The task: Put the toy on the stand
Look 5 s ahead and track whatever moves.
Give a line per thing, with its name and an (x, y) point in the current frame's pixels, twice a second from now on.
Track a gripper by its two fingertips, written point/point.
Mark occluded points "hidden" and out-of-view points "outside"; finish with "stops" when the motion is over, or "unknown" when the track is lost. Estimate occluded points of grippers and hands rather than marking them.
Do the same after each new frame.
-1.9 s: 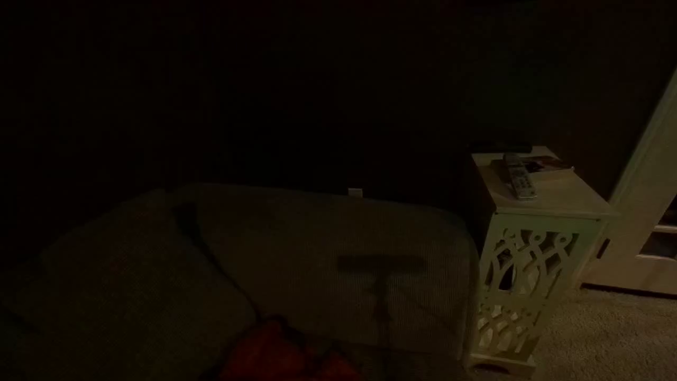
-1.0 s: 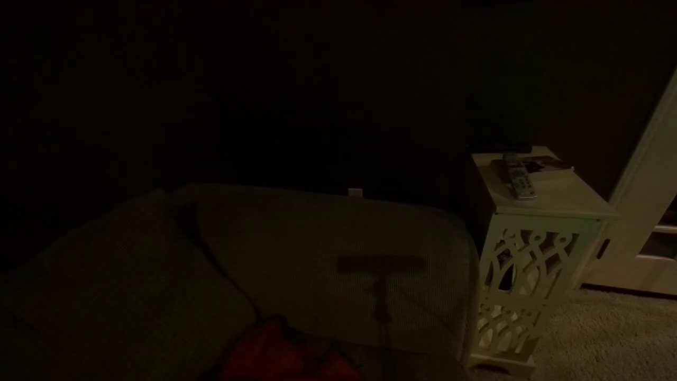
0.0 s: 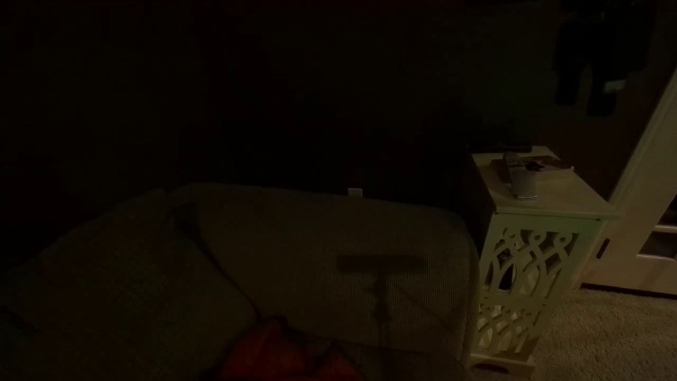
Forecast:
gripper: (567, 104)/(596, 115) (506, 212)/(521, 232) (493, 251)/(512, 278) (448, 280)/(461, 317) (420, 349)/outside (410, 342)/(419, 377) (406, 350)/outside outside outside outside outside

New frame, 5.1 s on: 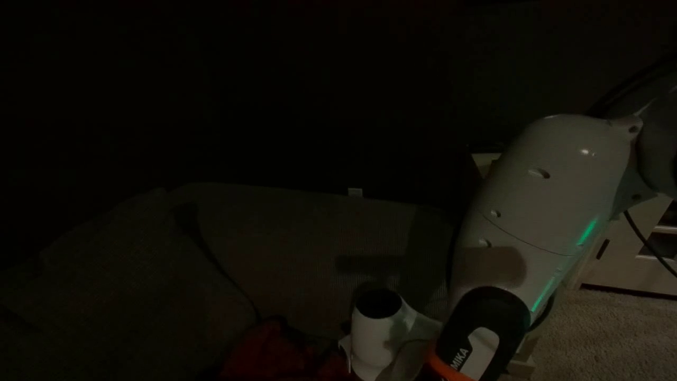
small dark toy car: hidden hidden hidden hidden hidden (407, 356) (417, 303) (515, 248) (513, 243) (511, 230) (550, 215)
gripper: outside outside outside outside outside (442, 371)/outside (445, 309)/(422, 322) (548, 257)/(515, 261) (544, 252)/(511, 255) (533, 228)/(503, 233) (566, 215)/(538, 217)

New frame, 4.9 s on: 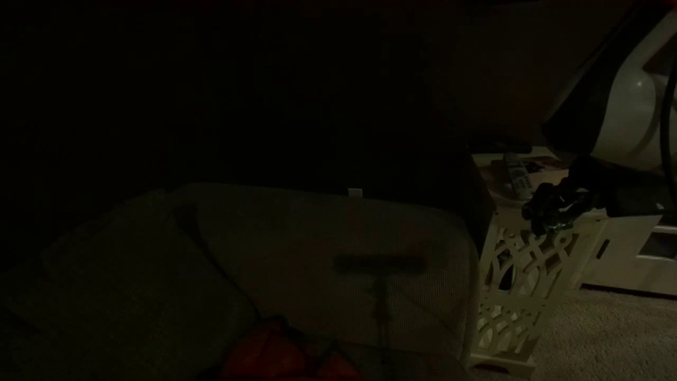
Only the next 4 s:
small dark toy car: (550, 216) (549, 208) (570, 188) (571, 183) (572, 177) (572, 172) (568, 176) (563, 180) (560, 184)
gripper: (566, 217)/(538, 219) (563, 209)/(534, 209) (589, 192)/(560, 185) (597, 185)/(567, 176) (598, 158)/(569, 151) (589, 174)/(562, 168) (588, 177)/(562, 171) (580, 185)/(554, 180) (598, 175)/(558, 168)

